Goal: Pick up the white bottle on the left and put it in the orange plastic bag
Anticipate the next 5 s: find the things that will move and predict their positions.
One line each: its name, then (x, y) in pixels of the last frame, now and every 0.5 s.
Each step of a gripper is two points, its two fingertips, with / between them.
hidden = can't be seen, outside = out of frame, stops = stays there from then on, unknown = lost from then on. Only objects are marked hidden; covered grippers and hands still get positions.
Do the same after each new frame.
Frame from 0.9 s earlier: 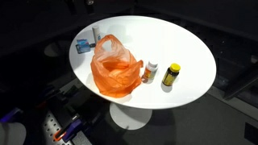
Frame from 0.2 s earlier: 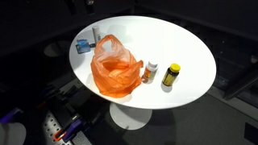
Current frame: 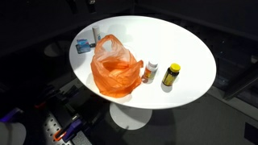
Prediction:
white bottle with blue label: (97, 36) (97, 36) (97, 36) (97, 36) (97, 36) (97, 36) (98, 32) (100, 26) (103, 19) (104, 17) (104, 34)
black robot gripper: (75, 12)/(92, 12) (91, 6)/(110, 4) (95, 10)/(112, 9) (91, 17)/(107, 17) (87, 25)/(102, 26) (90, 29)/(100, 31) (93, 26)/(100, 28) (96, 19)/(102, 21) (98, 12)/(104, 14) (100, 9)/(105, 11) (99, 26)/(104, 28)

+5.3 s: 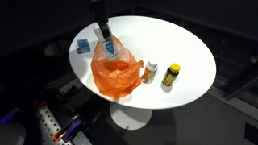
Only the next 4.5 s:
white bottle with blue label: (107, 42) (114, 48) (113, 49) (106, 43) (102, 50) (104, 53) (106, 54) (108, 55) stops
orange plastic bag: (116, 70) (116, 70) (114, 68) (109, 61) stops
black robot gripper: (102, 34)/(107, 37) (110, 41)/(114, 44) (110, 43)/(114, 46) (103, 39)/(107, 42) (99, 47)/(103, 50) (101, 49)/(105, 52) (103, 49)/(108, 52) (102, 46)/(108, 50) (98, 39)/(108, 45) (93, 25)/(105, 30)

